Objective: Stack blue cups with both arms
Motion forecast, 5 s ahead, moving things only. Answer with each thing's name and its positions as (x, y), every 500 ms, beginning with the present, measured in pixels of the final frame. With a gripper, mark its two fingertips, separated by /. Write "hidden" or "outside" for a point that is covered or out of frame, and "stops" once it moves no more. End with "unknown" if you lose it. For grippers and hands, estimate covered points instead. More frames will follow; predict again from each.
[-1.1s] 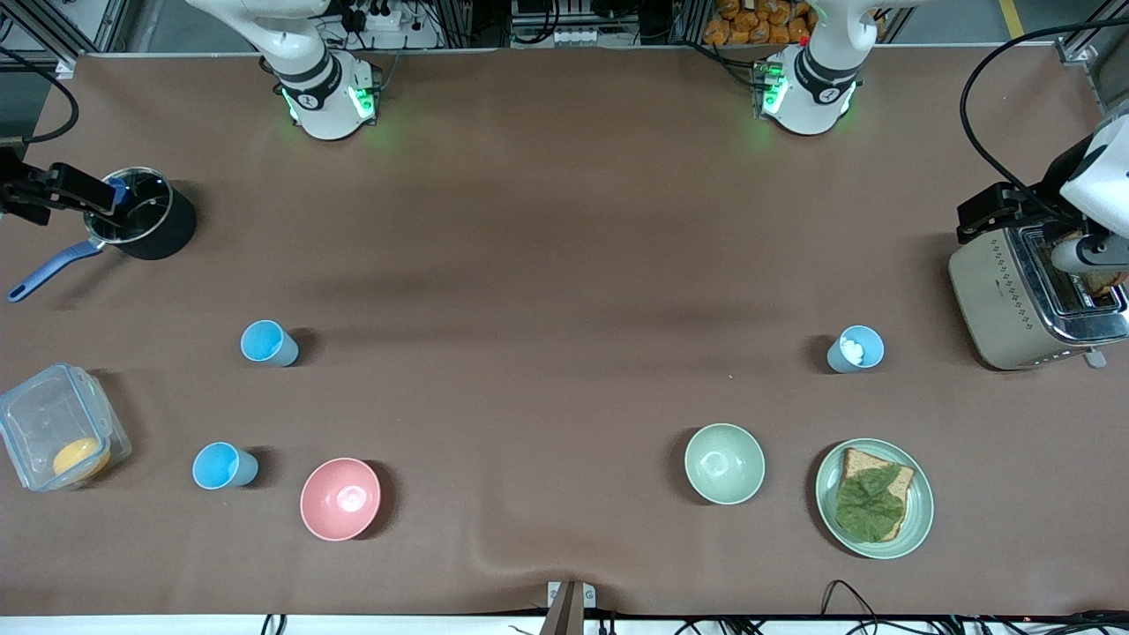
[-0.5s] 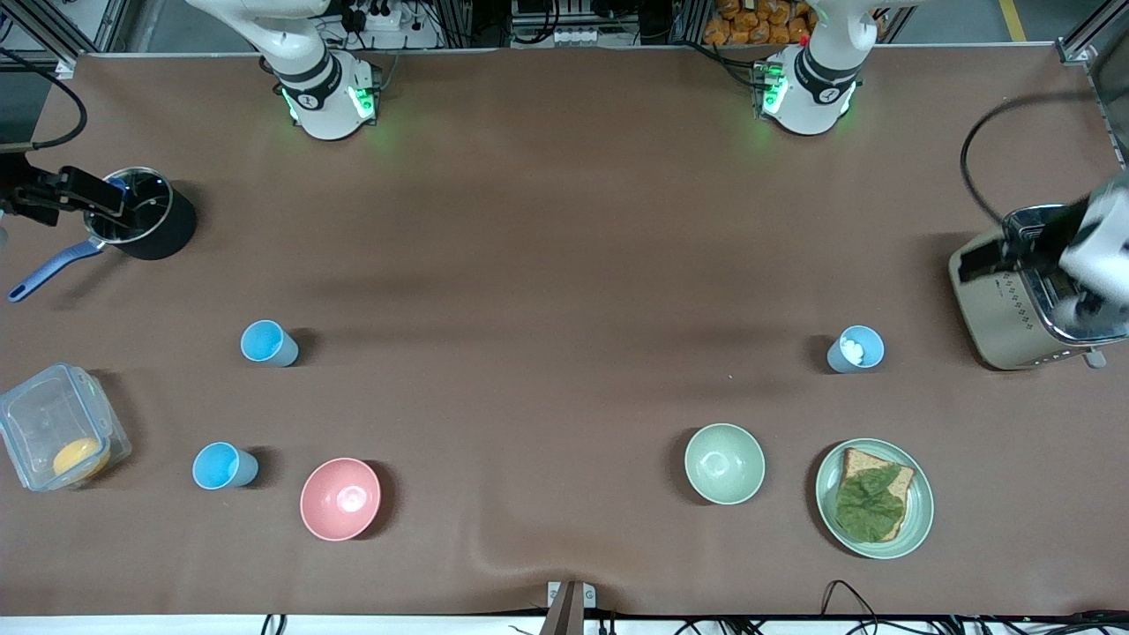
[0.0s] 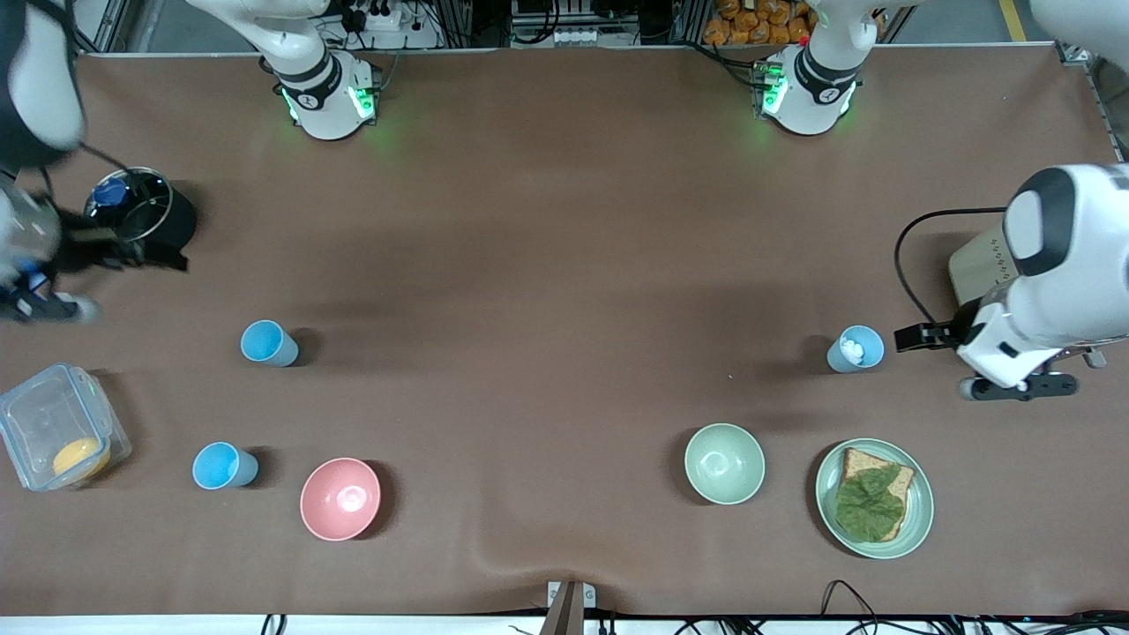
blue cup: (270, 344) (270, 344) (270, 344) (270, 344) (270, 346) (270, 347) (286, 342) (312, 334) (339, 326) (387, 316) (438, 305)
pale blue cup with white contents: (856, 349) (856, 349) (855, 349) (845, 346) (804, 333) (724, 299) (656, 282) (608, 278) (563, 275) (566, 279) hidden
robot's left gripper: (900, 347)/(957, 343) (870, 354)/(919, 349) (856, 345)/(893, 342) (858, 348)/(860, 348) (831, 339)/(834, 339) (733, 296)/(735, 296) (665, 273)/(667, 273) (591, 268)/(593, 267) (579, 276)/(580, 275) (579, 286)/(586, 285) (568, 290)/(612, 280)
robot's right gripper: (127, 266)/(186, 267) (188, 331)/(236, 336) (209, 339)/(255, 343) (233, 342)/(276, 346) (251, 349)/(265, 350) (258, 349)/(259, 349) (249, 338)/(251, 339) (271, 327)/(273, 327) (331, 320)/(333, 321) (369, 310)/(371, 311) (431, 298)/(433, 299)

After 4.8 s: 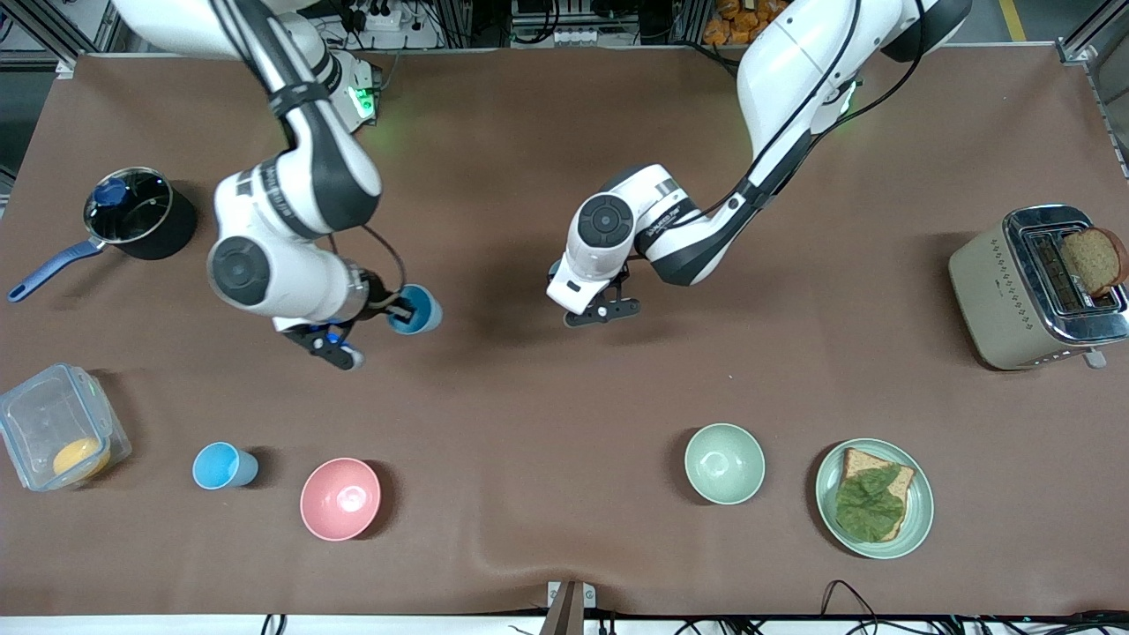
blue cup: (415, 310) (473, 297) (529, 285) (559, 275) (562, 273) (566, 271) (569, 270) stops
robot's left gripper: (568, 292)/(598, 286) (607, 284)/(659, 268) (787, 304)/(851, 290) (874, 296)/(943, 287) (934, 271)/(1008, 265) (944, 256)/(1019, 252) stops
robot's right gripper: (404, 302)/(406, 303) (462, 290)/(464, 291) (525, 274)/(527, 276) (546, 269)/(548, 270) (554, 264)/(555, 265) (554, 264)/(556, 265) (558, 260)/(559, 261) (556, 261)/(558, 262) (548, 259)/(565, 269) (510, 256)/(553, 282) (410, 291)/(459, 313)

